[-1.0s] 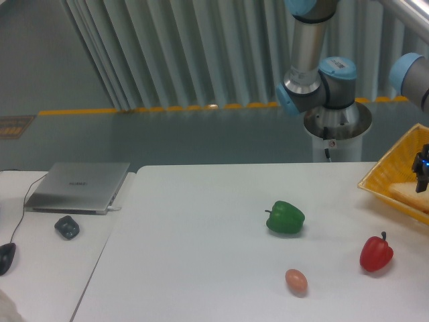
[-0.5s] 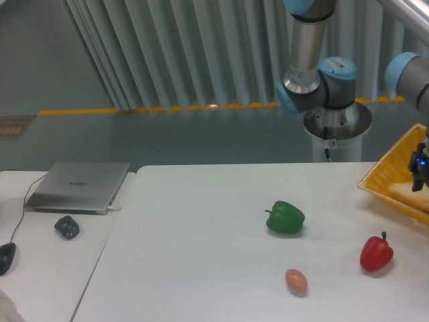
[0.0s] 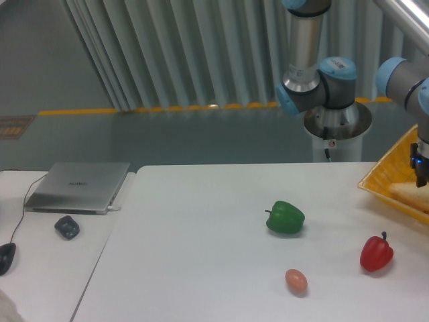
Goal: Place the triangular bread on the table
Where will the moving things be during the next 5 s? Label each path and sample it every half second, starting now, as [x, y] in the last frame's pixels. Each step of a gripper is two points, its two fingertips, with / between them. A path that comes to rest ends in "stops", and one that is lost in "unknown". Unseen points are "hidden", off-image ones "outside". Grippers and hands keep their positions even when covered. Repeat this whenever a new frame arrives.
triangular bread: [413, 196] [413, 196] [413, 196] [412, 195] [412, 194] [412, 193] [414, 191] [415, 190] [404, 203] [379, 233] [384, 255]
gripper: outside/[421, 188] outside/[413, 172] outside/[417, 171] outside/[417, 176] outside/[416, 181] [426, 196]/[426, 196] outside outside [424, 199]/[424, 199] [394, 228]/[394, 228] [405, 242]/[375, 218]

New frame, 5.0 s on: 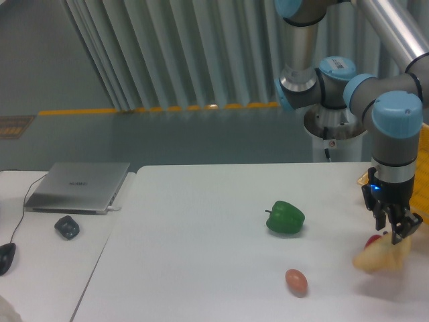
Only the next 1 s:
triangular bread: [384, 255] [424, 276] [410, 252]
red bell pepper: [377, 252] [376, 244] [371, 240]
gripper: [405, 242]/[375, 218] [408, 239]/[379, 217] [413, 231]/[387, 206]

